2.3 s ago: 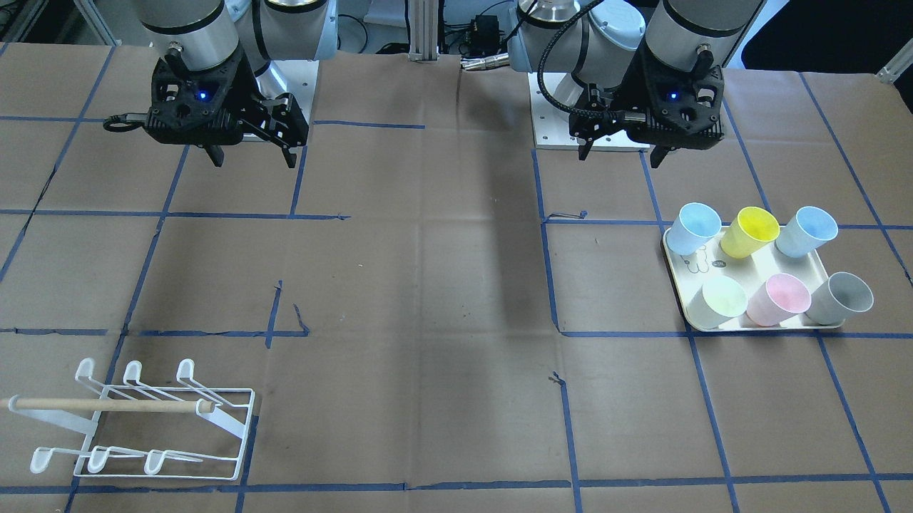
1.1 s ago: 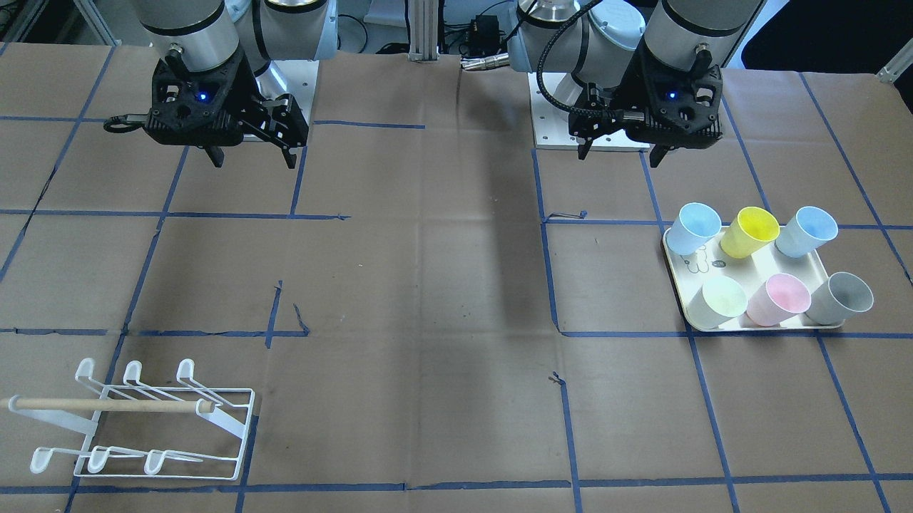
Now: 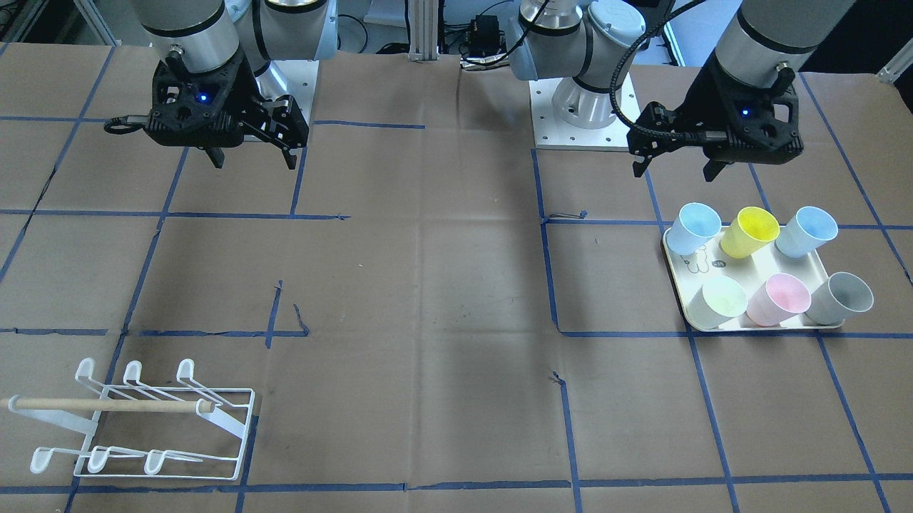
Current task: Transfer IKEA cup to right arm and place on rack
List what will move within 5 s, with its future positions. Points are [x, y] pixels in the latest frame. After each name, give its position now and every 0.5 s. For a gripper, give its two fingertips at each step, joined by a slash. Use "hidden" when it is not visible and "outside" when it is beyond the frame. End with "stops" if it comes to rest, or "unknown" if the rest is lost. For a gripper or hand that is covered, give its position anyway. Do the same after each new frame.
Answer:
white cup: [716, 302] [716, 302] [716, 302] [716, 302] [716, 302] [716, 302] [716, 302] [720, 298] [730, 290] [739, 282] [745, 281]
robot's left gripper: [702, 176]/[638, 172] [779, 184]/[716, 180] [802, 207]/[741, 202] [789, 241]/[732, 238] [762, 271]/[710, 269] [741, 283]/[691, 282] [728, 293]/[679, 291] [727, 293]/[679, 291] [711, 293]/[693, 293] [712, 288]/[712, 288] [748, 239]/[747, 239]
robot's right gripper: [291, 164]/[225, 163] [291, 168]/[224, 167] [294, 191]/[229, 191] [295, 204]/[231, 202] [294, 227]/[237, 217] [297, 240]/[250, 234] [348, 217]/[309, 228] [353, 200]/[322, 218] [361, 188]/[343, 209] [366, 173]/[356, 198] [360, 163]/[363, 187]

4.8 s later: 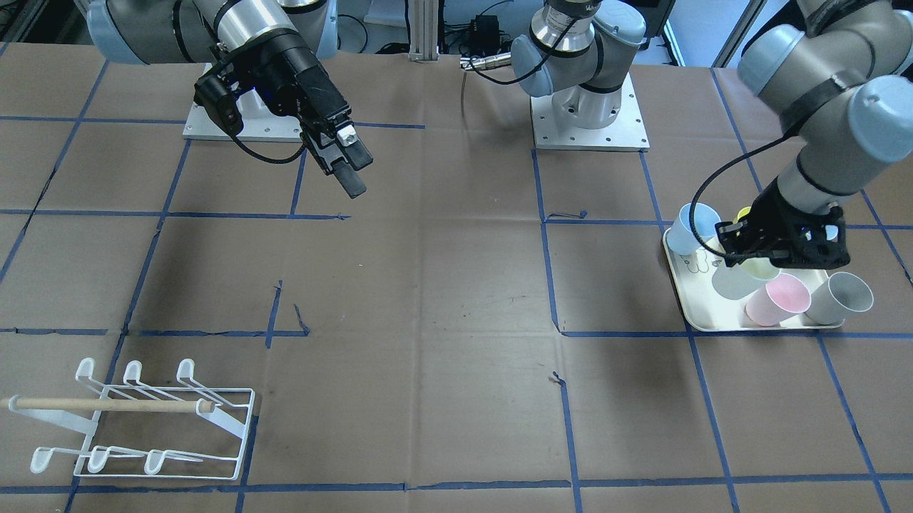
white cup: [745, 276] [747, 291] [749, 305] [733, 313] [628, 290] [549, 259] [481, 228] [464, 218] [452, 212] stops
robot's left gripper: [732, 258]/[731, 258] [774, 216]/[773, 216] [764, 260]/[763, 259] [696, 290]/[694, 289] [591, 251]/[590, 250] [505, 219]/[505, 218] [483, 200]/[482, 199] [460, 186]/[459, 185] stops
robot's right gripper: [363, 166]/[360, 191] [354, 160]/[369, 180] [344, 170]/[363, 187] [330, 174]/[339, 200] [337, 178]/[343, 202] [340, 185]/[345, 207] [350, 199]/[353, 214] [371, 201]/[374, 209] [387, 193]/[391, 201] [397, 198]/[400, 203] [415, 212]/[414, 214]

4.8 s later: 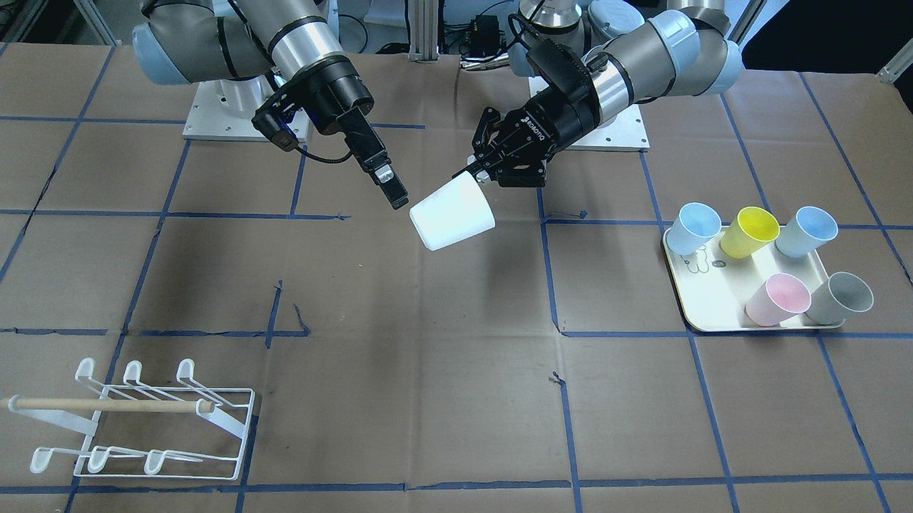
white cup: [452, 212] [453, 212] [454, 212] [454, 211] [454, 210] [455, 210] [456, 209] [456, 208] [452, 210] [373, 245] [294, 279]
robot's left gripper: [456, 185]/[456, 184] [457, 185]/[456, 184] [457, 185]/[456, 184] [457, 185]/[456, 184] [457, 184]/[456, 183] [458, 183]/[457, 182] [461, 187]/[454, 178] [481, 200]/[451, 159] [568, 228]/[517, 182] [657, 268]/[592, 231] [700, 295]/[630, 266]
robot's right gripper: [411, 207]/[410, 210] [426, 224]/[423, 224] [436, 229]/[431, 229] [440, 232]/[434, 230] [442, 234]/[436, 232] [444, 235]/[439, 234] [446, 233]/[440, 233] [446, 234]/[440, 233] [446, 234]/[441, 233] [415, 253]/[406, 256] [293, 300]/[277, 306]

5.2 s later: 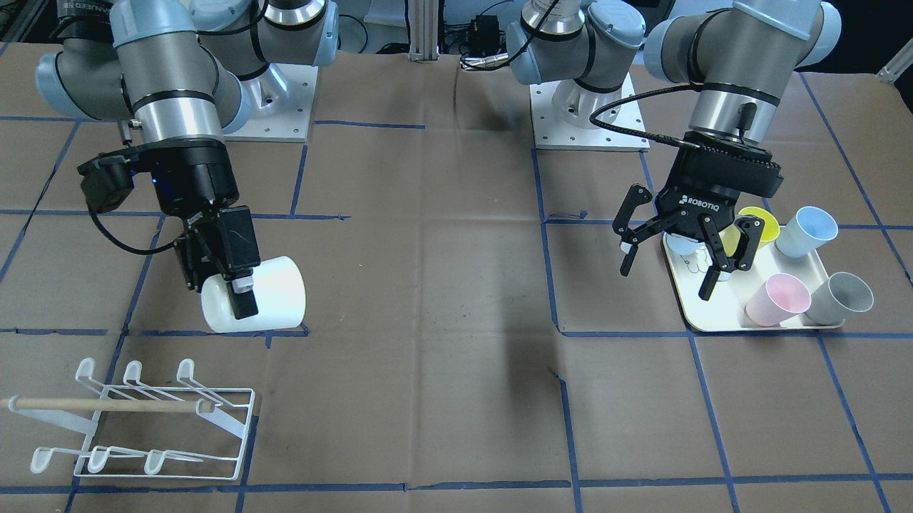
white cup: [254, 296] [148, 383] [108, 432] [114, 454] [127, 464] [143, 467] [158, 469] [163, 466] [167, 463] stops
robot's left gripper: [698, 297]/[626, 276] [673, 254]/[603, 245] [658, 180]/[591, 176] [670, 170]/[604, 165] [716, 173]/[652, 166] [755, 167]/[699, 160] [755, 167]/[703, 161] [736, 198]/[686, 194] [717, 217]/[671, 213] [707, 221]/[662, 217] [705, 224]/[661, 220]
robot's right gripper: [242, 318]/[218, 325] [133, 399]/[82, 401] [101, 467]/[34, 470] [117, 481]/[52, 484] [141, 485]/[82, 488] [147, 490]/[90, 493] [157, 482]/[80, 485] [155, 480]/[76, 483] [126, 458]/[36, 462] [123, 420]/[27, 427] [186, 315]/[107, 338]

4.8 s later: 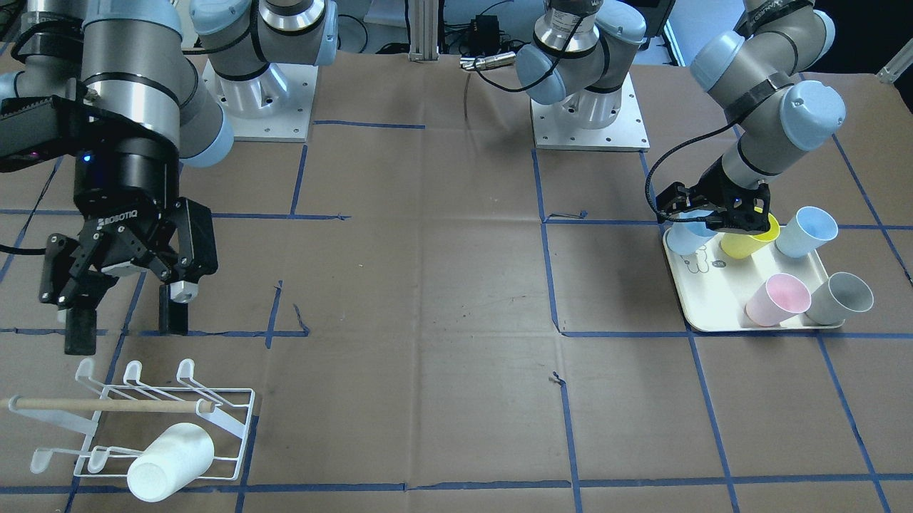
light blue cup: [693, 229] [693, 229] [711, 222] [741, 210] [771, 198] [786, 206] [746, 273] [694, 330] [613, 310] [540, 288] [496, 257]
robot's left gripper: [704, 223]/[660, 219] [707, 223]/[666, 220] [689, 224]/[682, 223] [705, 217]/[704, 217] [756, 185]/[754, 185] [773, 195]/[772, 195] [751, 264]/[750, 264] [688, 293]/[686, 292] [593, 275]/[592, 274] [533, 247]/[532, 246] [479, 214]/[478, 213]
robot's right gripper: [167, 337]/[79, 356] [198, 308]/[124, 331] [224, 305]/[172, 327] [230, 305]/[196, 325] [238, 304]/[228, 320] [276, 294]/[280, 306] [291, 254]/[300, 271] [292, 245]/[304, 262] [289, 254]/[310, 264] [306, 266]/[324, 268] [356, 264]/[364, 259]

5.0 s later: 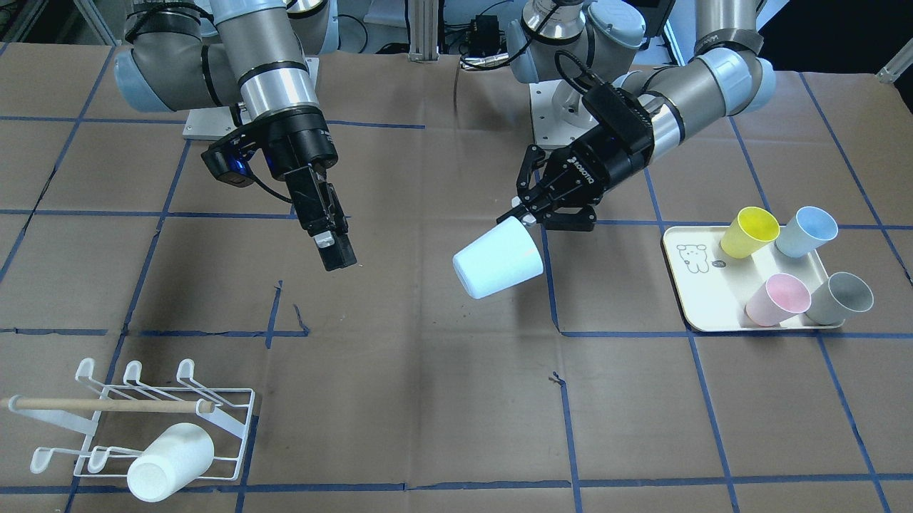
light blue cup: [498, 258] [476, 244] [453, 230] [441, 222] stops
robot's left gripper: [482, 216]/[481, 215] [448, 197]/[447, 196] [446, 195]/[445, 194] [448, 195]/[448, 194] [450, 196]/[449, 195] stops
robot's right gripper: [353, 265]/[362, 260] [376, 257]/[380, 252] [380, 255]/[382, 249] [377, 235]/[379, 228] [391, 227]/[390, 221] [415, 224]/[412, 217] [423, 234]/[419, 225] [436, 241]/[430, 231] [439, 243]/[432, 233] stops

